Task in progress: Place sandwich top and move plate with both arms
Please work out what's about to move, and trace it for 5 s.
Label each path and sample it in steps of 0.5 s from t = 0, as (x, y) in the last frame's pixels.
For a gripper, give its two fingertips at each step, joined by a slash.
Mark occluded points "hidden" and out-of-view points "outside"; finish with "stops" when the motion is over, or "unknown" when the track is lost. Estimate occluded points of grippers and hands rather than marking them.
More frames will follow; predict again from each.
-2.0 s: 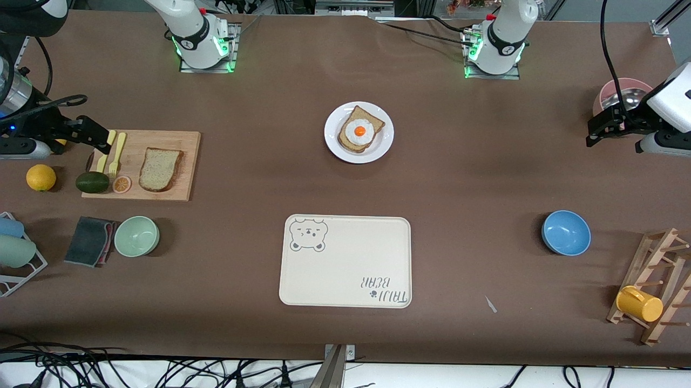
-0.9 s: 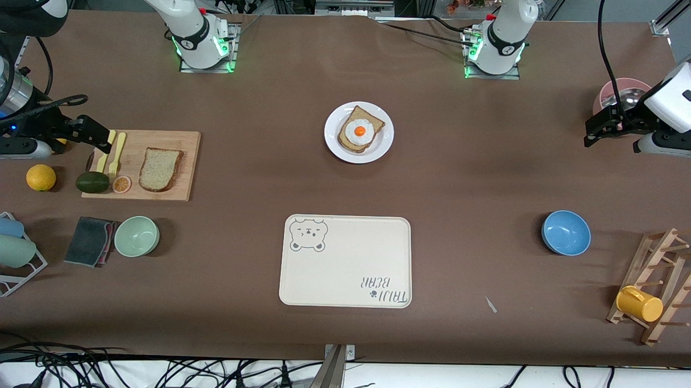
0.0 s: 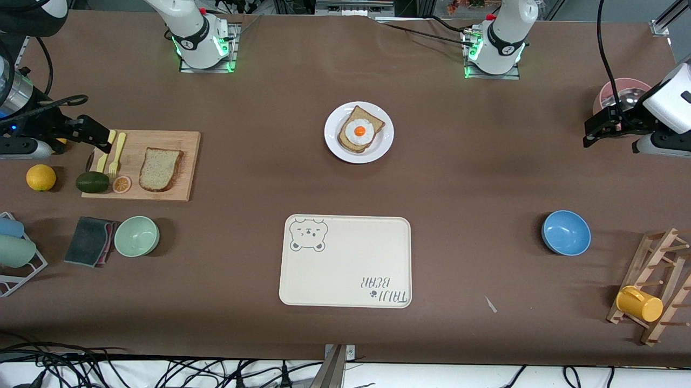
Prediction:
robot's left gripper: (585, 143)/(631, 148) (586, 143)/(631, 148) (587, 143)/(632, 148) (581, 147)/(618, 151) (559, 160)/(589, 164) (539, 171)/(564, 175) (537, 174)/(562, 179) (539, 174)/(563, 179) (537, 174)/(561, 179) (532, 175)/(555, 181) (516, 175)/(535, 183)
robot's right gripper: (64, 149)/(107, 149) (67, 151)/(109, 151) (70, 152)/(112, 153) (70, 153)/(112, 153) (74, 154)/(115, 154) (110, 177)/(147, 179) (146, 179)/(177, 184) (153, 177)/(177, 182) (164, 179)/(170, 181) stops

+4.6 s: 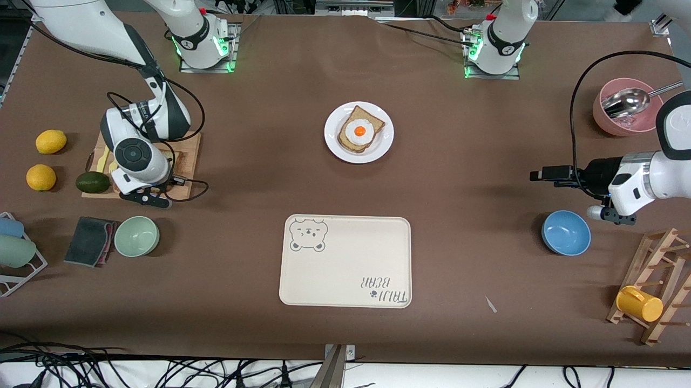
plain bread slice: (160, 169) (163, 167) (189, 161) (258, 149) (337, 134) (359, 132) stops
robot's left gripper: (530, 176)/(552, 182) (510, 176)/(528, 184) (502, 174)/(511, 187) (482, 175)/(490, 187) (465, 172)/(473, 183) (453, 176)/(463, 186) (439, 169)/(448, 177) (421, 158)/(428, 169) (396, 152)/(406, 163) (385, 146)/(393, 156) (384, 145)/(390, 153)
robot's right gripper: (164, 181)/(168, 182) (163, 184)/(166, 184) (193, 178)/(195, 178) (273, 159)/(275, 160) (339, 141)/(341, 142) (361, 144)/(363, 145) (355, 139)/(370, 150) (329, 143)/(354, 159) (258, 163)/(292, 170) (163, 188)/(202, 190) (112, 186)/(152, 183)

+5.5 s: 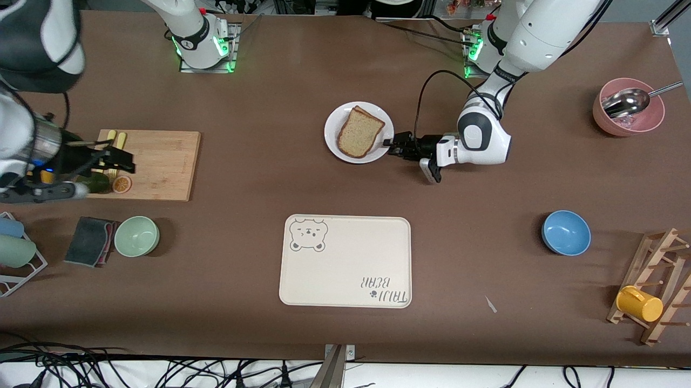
plain bread slice: (361, 133) (361, 133) (361, 133) (360, 133) (359, 133) (357, 133) (359, 138) (360, 165) (358, 201) (355, 235) (346, 254)
white round plate: (358, 131) (358, 131) (358, 131) (358, 131) (357, 131) (356, 132) (356, 137) (358, 163) (356, 197) (352, 231) (344, 248)
sandwich base bread slice: (361, 129) (361, 129) (361, 129) (360, 129) (359, 129) (357, 129) (358, 135) (360, 159) (358, 194) (354, 228) (346, 245)
robot's left gripper: (383, 143)/(388, 150) (382, 140)/(386, 146) (377, 139)/(382, 144) (379, 139)/(381, 143) (380, 141)/(381, 142) (379, 141)/(380, 141) (380, 143)/(380, 144) (385, 167)/(385, 167) (390, 204)/(390, 204) (382, 233)/(383, 233) (371, 246)/(371, 247)
robot's right gripper: (94, 172)/(133, 169) (38, 147)/(82, 146) (52, 134)/(96, 132) (55, 139)/(98, 137) stops

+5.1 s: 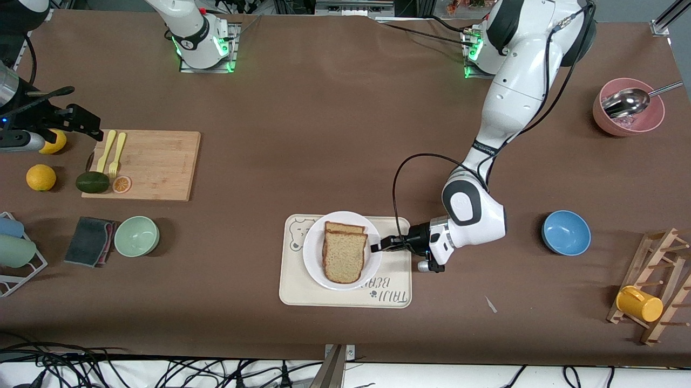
robot's left gripper: (370, 249)/(371, 249) (374, 255)/(374, 255) (369, 255)/(376, 256) (377, 261)/(390, 262) (407, 231)/(429, 238) (455, 183)/(487, 189) (548, 152)/(586, 153) (577, 139)/(624, 139) (566, 149)/(609, 151) (585, 142)/(628, 144) (590, 137)/(634, 139)

